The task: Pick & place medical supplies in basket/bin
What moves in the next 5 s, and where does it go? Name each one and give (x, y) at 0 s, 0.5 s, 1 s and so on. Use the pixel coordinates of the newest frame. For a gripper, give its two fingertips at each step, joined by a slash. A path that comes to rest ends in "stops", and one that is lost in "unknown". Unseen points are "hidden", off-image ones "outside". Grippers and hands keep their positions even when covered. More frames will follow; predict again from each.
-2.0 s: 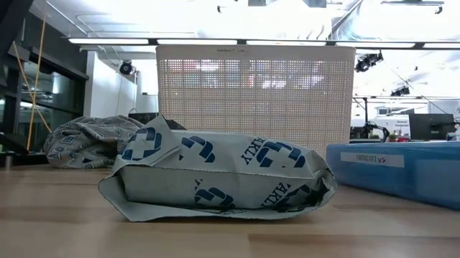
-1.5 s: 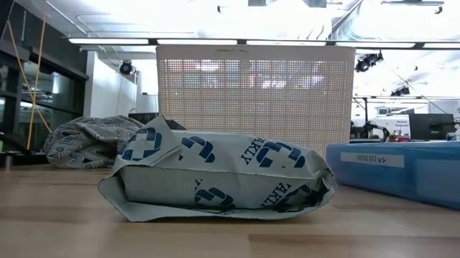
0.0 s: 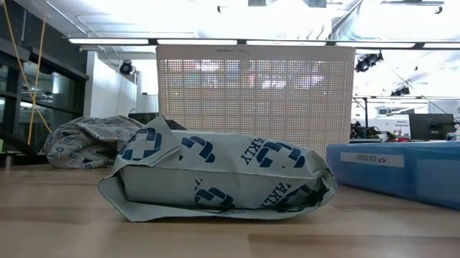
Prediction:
grey packet with blue logos: (218, 175) (218, 175) (218, 175) (218, 175) (218, 175) (218, 175) (218, 175) (222, 175) (241, 176) (260, 177) (249, 170)
robot's left gripper: outside outside outside (133, 5)/outside (143, 33)/outside (136, 57)/(197, 27) (148, 108)/(214, 81) (142, 135)/(209, 113) (139, 151)/(207, 129) (150, 174)/(223, 150) (160, 172)/(217, 153)

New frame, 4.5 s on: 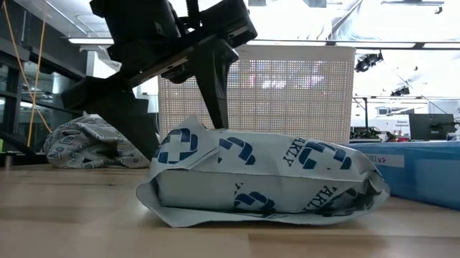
grey packet with blue logos: (260, 177) (249, 170) (237, 162) (226, 155) (195, 157) (200, 84) (230, 22) (236, 3) (229, 3) (224, 9) (219, 28)
robot's left gripper: (150, 174)/(223, 150) (160, 172)/(217, 153) (179, 166)/(202, 158) (191, 162)/(195, 160) (187, 140)/(191, 139) (197, 69)/(200, 66) outside outside outside outside (223, 2)/(224, 1)

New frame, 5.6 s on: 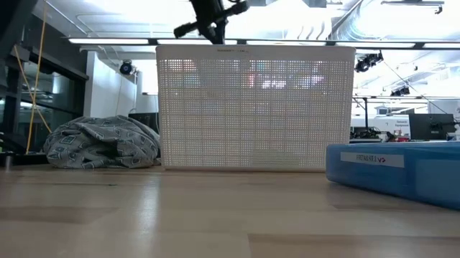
grey packet with blue logos: (218, 72) (221, 102) (216, 118) (214, 126) (213, 128) (211, 136) (211, 138) stops
robot's left gripper: (223, 51)/(225, 51) (229, 77)/(231, 76) (225, 94)/(227, 94) (223, 98)/(224, 98) (222, 100)/(224, 100) (222, 109)/(224, 109) (221, 109)/(225, 109) (218, 109)/(233, 108) (230, 91)/(248, 84) (232, 49)/(248, 36) outside

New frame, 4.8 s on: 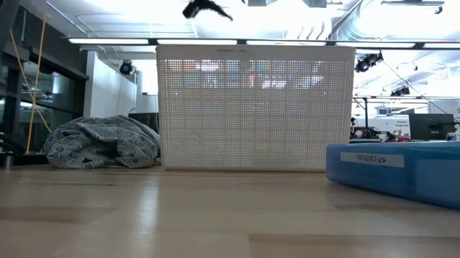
robot's left gripper: (232, 17)/outside outside outside outside outside outside outside outside outside outside outside
robot's right gripper: outside (411, 4)/(388, 26) outside/(451, 50) outside outside outside outside outside outside outside outside

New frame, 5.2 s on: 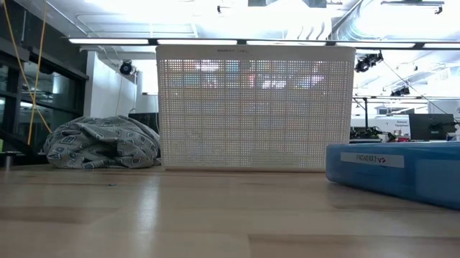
robot's left gripper: outside (161, 43)/(178, 37) (201, 77)/(223, 66) (237, 104)/(265, 86) (228, 121)/(253, 108) (226, 122)/(251, 108) (225, 123)/(250, 109) (225, 123)/(250, 108) (225, 123)/(250, 108) (225, 123)/(249, 108) (268, 98)/(299, 59)

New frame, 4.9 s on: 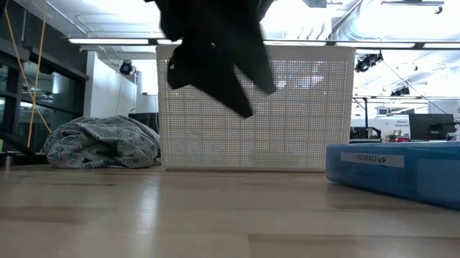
robot's left gripper: (253, 108)/(281, 77) (300, 73)/(336, 17) (302, 102)/(335, 65) (350, 136)/(398, 84) (343, 142)/(387, 97) (338, 146)/(381, 103) (337, 147)/(380, 106) (336, 147)/(379, 109) (337, 146)/(379, 109) (334, 146)/(374, 114) (332, 146)/(370, 114)

